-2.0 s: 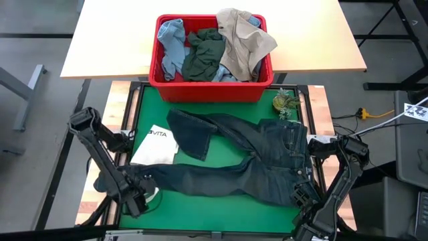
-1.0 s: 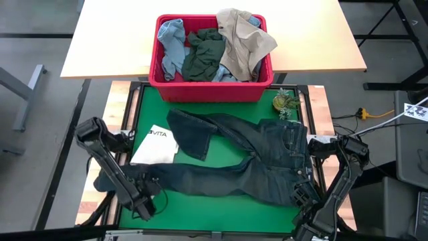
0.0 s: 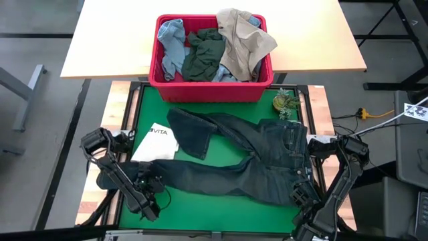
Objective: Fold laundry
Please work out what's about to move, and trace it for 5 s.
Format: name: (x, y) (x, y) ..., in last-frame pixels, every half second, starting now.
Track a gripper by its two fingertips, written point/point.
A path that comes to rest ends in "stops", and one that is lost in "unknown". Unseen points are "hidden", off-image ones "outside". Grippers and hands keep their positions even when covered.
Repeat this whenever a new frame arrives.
dark blue jeans: (226, 159) (226, 161) (226, 168) (226, 174) stops
left gripper: (146, 182)/(145, 180) (141, 187)/(140, 185) (138, 194)/(136, 192) (136, 200)/(135, 198) (138, 205)/(136, 201) (140, 208)/(136, 199) (150, 204)/(146, 195) (189, 175)/(188, 165) (192, 159)/(191, 148) stops
right gripper: (298, 202)/(300, 200) (299, 202)/(301, 200) (300, 208)/(302, 206) (301, 214)/(303, 212) (302, 216)/(305, 212) (304, 217)/(308, 209) (296, 207)/(293, 196) (276, 188)/(271, 177) (262, 180)/(258, 171) (258, 178)/(255, 172) (257, 177)/(255, 174)

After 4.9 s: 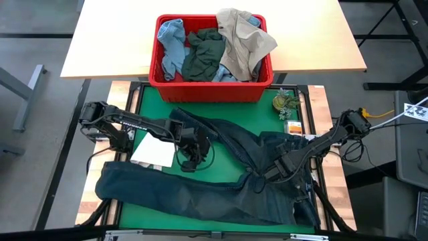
left gripper: (192, 157)/(191, 146) (192, 157)/(191, 146) (192, 157)/(191, 146) (192, 157)/(191, 146) (192, 157)/(191, 146) (192, 160)/(190, 149) (191, 165)/(190, 153) (191, 170)/(190, 157) (191, 188)/(192, 173) stops
right gripper: (257, 177)/(255, 174) (257, 176)/(255, 173) (256, 174)/(255, 172) (256, 167)/(254, 165) (255, 162)/(254, 159) (256, 163)/(254, 158) (256, 166)/(253, 158) (256, 169)/(253, 157) (250, 173)/(247, 161) (245, 173)/(242, 161) (244, 171)/(242, 162)

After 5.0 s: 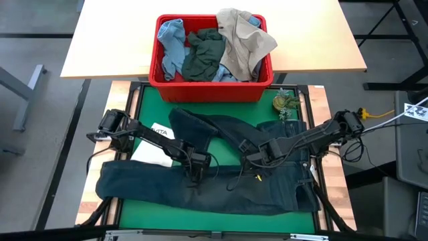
left gripper: (191, 186)/(192, 171) (191, 186)/(192, 171) (191, 187)/(192, 172) (192, 181)/(192, 171) (192, 177)/(192, 171) (191, 175)/(191, 171) (191, 174)/(191, 171) (190, 170)/(190, 168) (189, 165)/(189, 163) (186, 161)/(186, 157) (174, 168)/(174, 161)
right gripper: (244, 171)/(242, 162) (244, 167)/(243, 165) (244, 167)/(243, 165) (244, 167)/(243, 165) (245, 168)/(244, 166) (251, 174)/(249, 171) (256, 180)/(255, 177) (260, 180)/(259, 178) (264, 180)/(263, 177) stops

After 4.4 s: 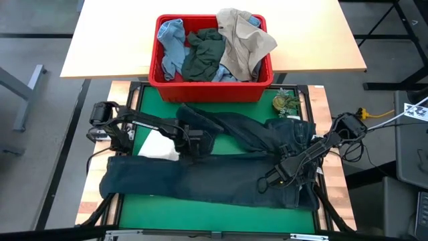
left gripper: (188, 159)/(188, 157) (177, 166)/(177, 160) (165, 173)/(165, 163) (154, 180)/(154, 167) (137, 194)/(139, 182) (128, 198)/(132, 186) (126, 198)/(128, 187) (125, 197)/(125, 187) (126, 191)/(125, 187) (131, 189)/(130, 186) (148, 187)/(148, 184)
right gripper: (266, 179)/(265, 177) (265, 182)/(262, 177) (263, 184)/(260, 176) stops

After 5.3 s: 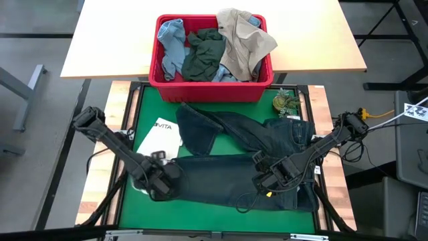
dark blue jeans: (236, 162) (240, 162) (244, 161) (245, 161) stops
left gripper: (160, 185)/(160, 183) (180, 187)/(180, 184) (199, 188)/(199, 185) (204, 189)/(204, 181) (190, 188)/(190, 176) (184, 187)/(185, 175) (183, 186)/(183, 174) (182, 185)/(183, 173) (181, 183)/(181, 171) (189, 182)/(189, 170) (195, 184)/(197, 173)
right gripper: (261, 187)/(257, 176) (261, 187)/(256, 177) (260, 188)/(255, 177) (255, 191)/(250, 180) (234, 194)/(230, 182) (222, 194)/(219, 184) (214, 194)/(212, 186) (214, 189)/(213, 184) (220, 185)/(219, 182) (229, 188)/(228, 185) (229, 188)/(228, 185)

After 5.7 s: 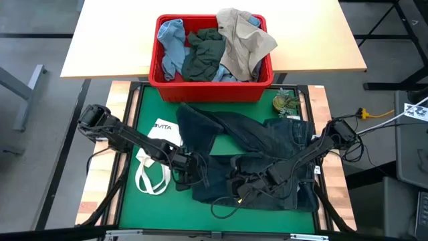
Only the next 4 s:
left gripper: (202, 181)/(203, 177) (202, 179)/(203, 176) (214, 172)/(214, 169) (225, 165)/(225, 163) (239, 160)/(239, 157) (251, 159)/(251, 156) (249, 161)/(250, 153) (226, 173)/(229, 161) (203, 198)/(207, 187)
right gripper: (229, 188)/(228, 185) (229, 191)/(227, 185) (242, 191)/(239, 182) (255, 190)/(251, 180) (268, 184)/(263, 173) (273, 177)/(269, 166) (275, 177)/(270, 166) (274, 180)/(269, 169) (271, 182)/(267, 170)

